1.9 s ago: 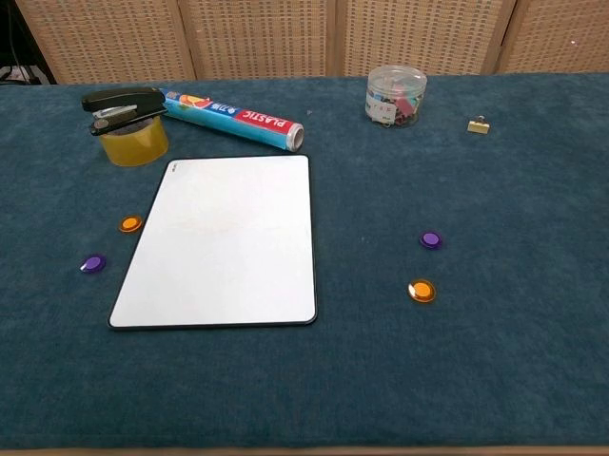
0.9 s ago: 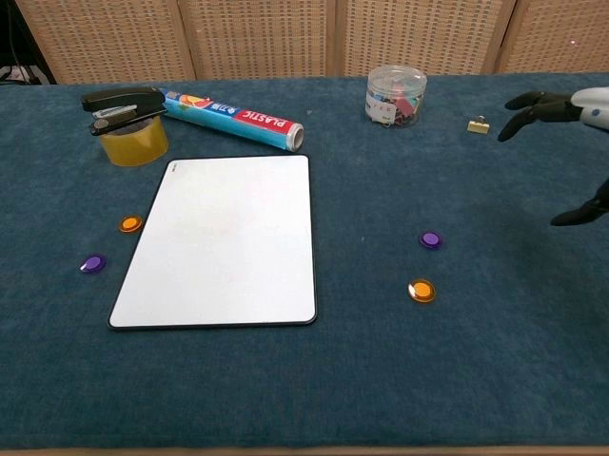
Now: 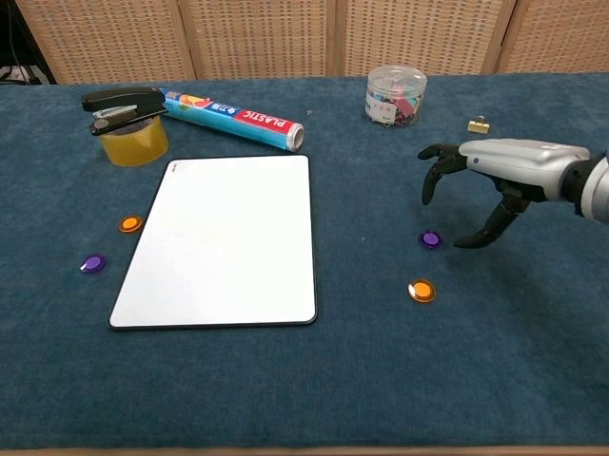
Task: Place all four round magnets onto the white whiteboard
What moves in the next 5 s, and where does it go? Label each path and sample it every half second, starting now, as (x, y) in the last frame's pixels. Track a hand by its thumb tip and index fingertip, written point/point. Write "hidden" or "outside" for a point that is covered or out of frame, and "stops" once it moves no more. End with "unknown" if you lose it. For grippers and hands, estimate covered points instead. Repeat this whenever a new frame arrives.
purple round magnet: (430, 239) (430, 239) (430, 239) (430, 239) (430, 239) (430, 240) (422, 236) (370, 217) (285, 215) (263, 226) (262, 229)
right robot hand: (456, 244)/(425, 202) (440, 253)/(412, 216) (440, 252)/(416, 220) (436, 253)/(416, 226) (435, 252)/(418, 230) (441, 249)/(427, 230) (433, 245)/(422, 226) (381, 226)/(371, 207) (295, 224)/(288, 205) (274, 227)/(252, 184) (302, 233)/(261, 151)

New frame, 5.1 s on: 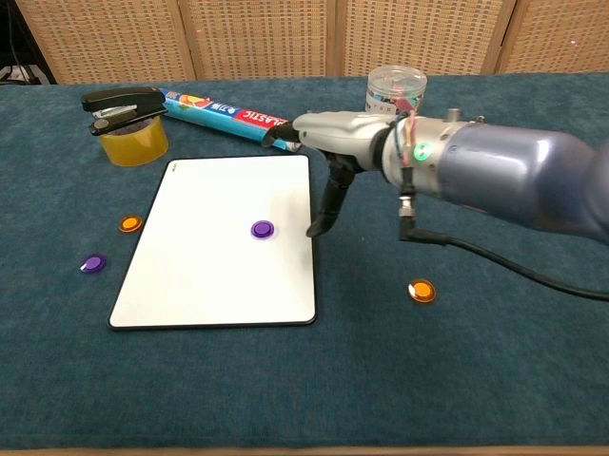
orange round magnet: (422, 291) (422, 291) (422, 291) (422, 291) (422, 291) (422, 291) (423, 293) (419, 294) (380, 280) (316, 268) (272, 276)
right robot hand: (309, 234)/(265, 144) (392, 278)/(348, 216) (427, 300)/(392, 255) (426, 300)/(402, 268) (430, 303)/(407, 276) (434, 307)/(411, 280) (433, 306)/(416, 282) (428, 305)/(416, 282) (391, 293)/(377, 268) (326, 281)/(312, 255) (281, 289)/(270, 264)

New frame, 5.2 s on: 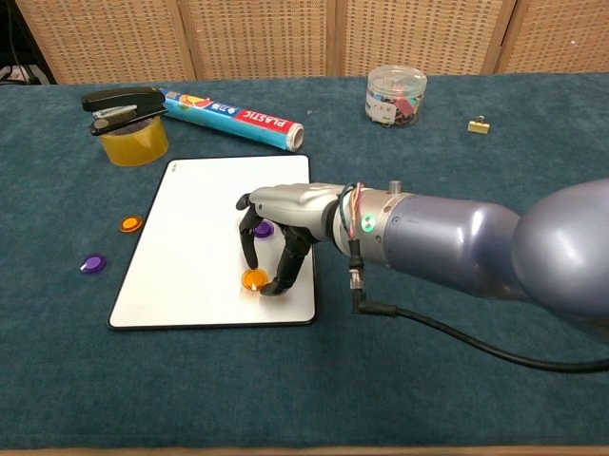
right robot hand: (263, 292)/(253, 267) (265, 275)/(242, 246) (411, 231)/(349, 141) (607, 185)/(588, 92) outside outside outside outside outside outside outside
left robot hand: outside outside outside outside (22, 200)/(69, 117) (70, 216)/(107, 162) (96, 220)/(120, 188) (108, 225)/(127, 198) (116, 228)/(132, 205) (118, 231)/(134, 209) (121, 235)/(135, 211)

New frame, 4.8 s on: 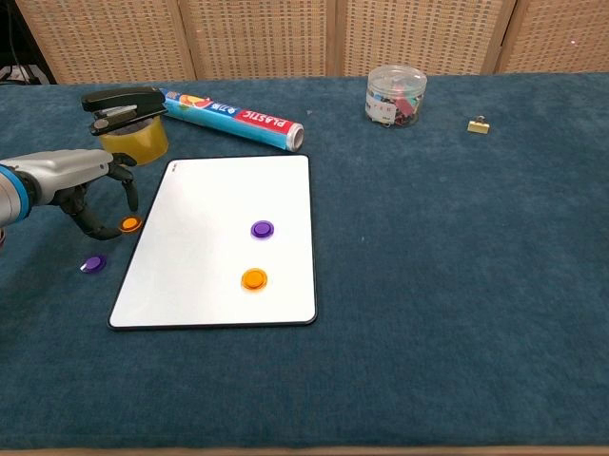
orange round magnet: (130, 223) (130, 223) (128, 227) (126, 219) (149, 228) (159, 263) (161, 279) (165, 282) stops
left robot hand: (120, 233)/(134, 210) (122, 237)/(135, 214) (121, 238)/(131, 217) (119, 229)/(129, 208) (142, 240)/(154, 218) (150, 275)/(166, 252) (149, 293)/(169, 266) (139, 285)/(161, 252) (108, 269)/(130, 235) (84, 276)/(105, 245) (90, 278)/(112, 247)

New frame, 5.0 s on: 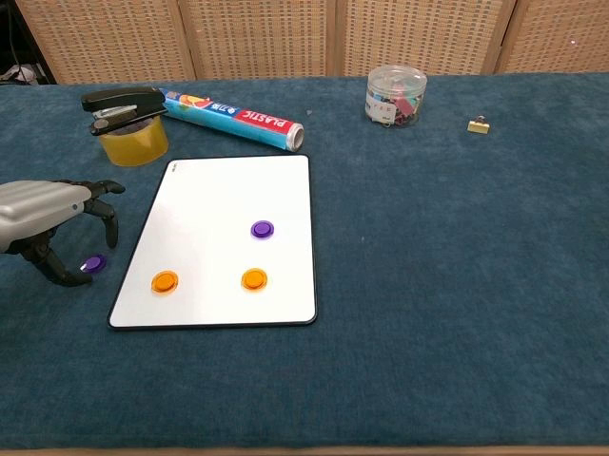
purple round magnet: (93, 263) (93, 263) (93, 263) (90, 265) (91, 258) (107, 242) (165, 222) (184, 224) stops
left robot hand: (90, 278)/(112, 247) (93, 280)/(113, 252) (89, 278)/(105, 253) (87, 279)/(100, 255) (87, 273)/(101, 249) (104, 255)/(118, 232) (164, 235)/(174, 213) (183, 237)/(192, 215) (186, 232)/(203, 198) (149, 195)/(177, 110) (78, 180)/(109, 71)

